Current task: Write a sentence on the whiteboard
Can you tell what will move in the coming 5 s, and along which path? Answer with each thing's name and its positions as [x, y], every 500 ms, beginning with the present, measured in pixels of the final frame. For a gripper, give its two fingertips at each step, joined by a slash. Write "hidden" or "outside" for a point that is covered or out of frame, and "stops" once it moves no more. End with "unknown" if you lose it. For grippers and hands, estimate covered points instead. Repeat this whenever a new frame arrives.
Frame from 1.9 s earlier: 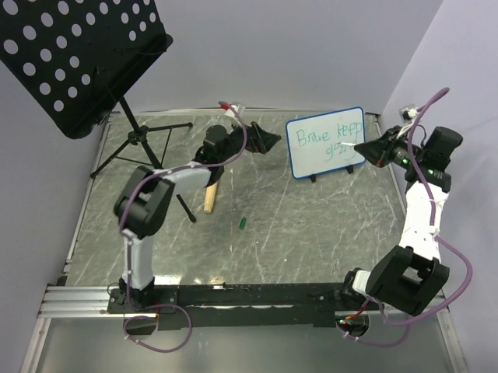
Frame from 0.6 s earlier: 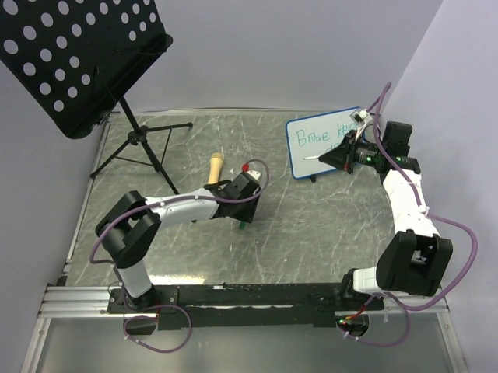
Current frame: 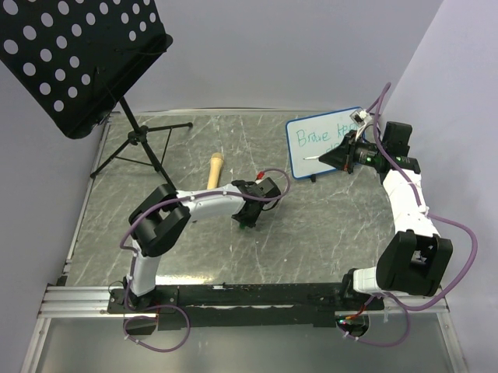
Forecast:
white marker pen: [318, 157] [318, 157] [319, 157] [319, 157] [306, 173] [293, 186] [279, 198] [272, 204] stops
green marker cap: [243, 223] [243, 223] [243, 223] hidden hidden hidden [251, 220] stops
robot's left gripper: [239, 220]/[246, 224] [242, 218]/[247, 221] [239, 222]/[246, 225] [241, 225]/[245, 226] [242, 224]/[244, 225] [242, 224]/[244, 225] [243, 224]/[245, 226] [250, 222]/[251, 224] stops
robot's right gripper: [320, 157]/[321, 157] [320, 157]/[321, 157] [320, 157]/[321, 156] [320, 157]/[321, 156] [308, 172]/[309, 171] [283, 196]/[283, 196] [275, 204]/[275, 204] [272, 204]/[273, 204] [271, 205]/[271, 205] stops

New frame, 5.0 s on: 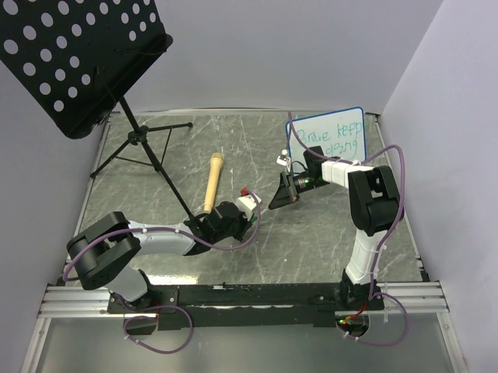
robot's left gripper: [249, 222]/[251, 224] [250, 222]/[252, 223] [251, 222]/[253, 223] [254, 220]/[256, 221] [255, 219]/[257, 220] [256, 216]/[258, 217] [272, 194]/[274, 196] [244, 187]/[259, 198] [217, 208]/[236, 218] [213, 216]/[231, 224] [212, 204]/[233, 214]
robot's right gripper: [269, 207]/[269, 207] [267, 209]/[267, 208] [265, 211]/[265, 211] [265, 210]/[265, 210] [265, 210]/[265, 210] [264, 209]/[265, 209] [261, 212]/[261, 212] [262, 212]/[263, 212] [262, 216]/[264, 216] [266, 214]/[274, 209] [275, 205]/[283, 194]

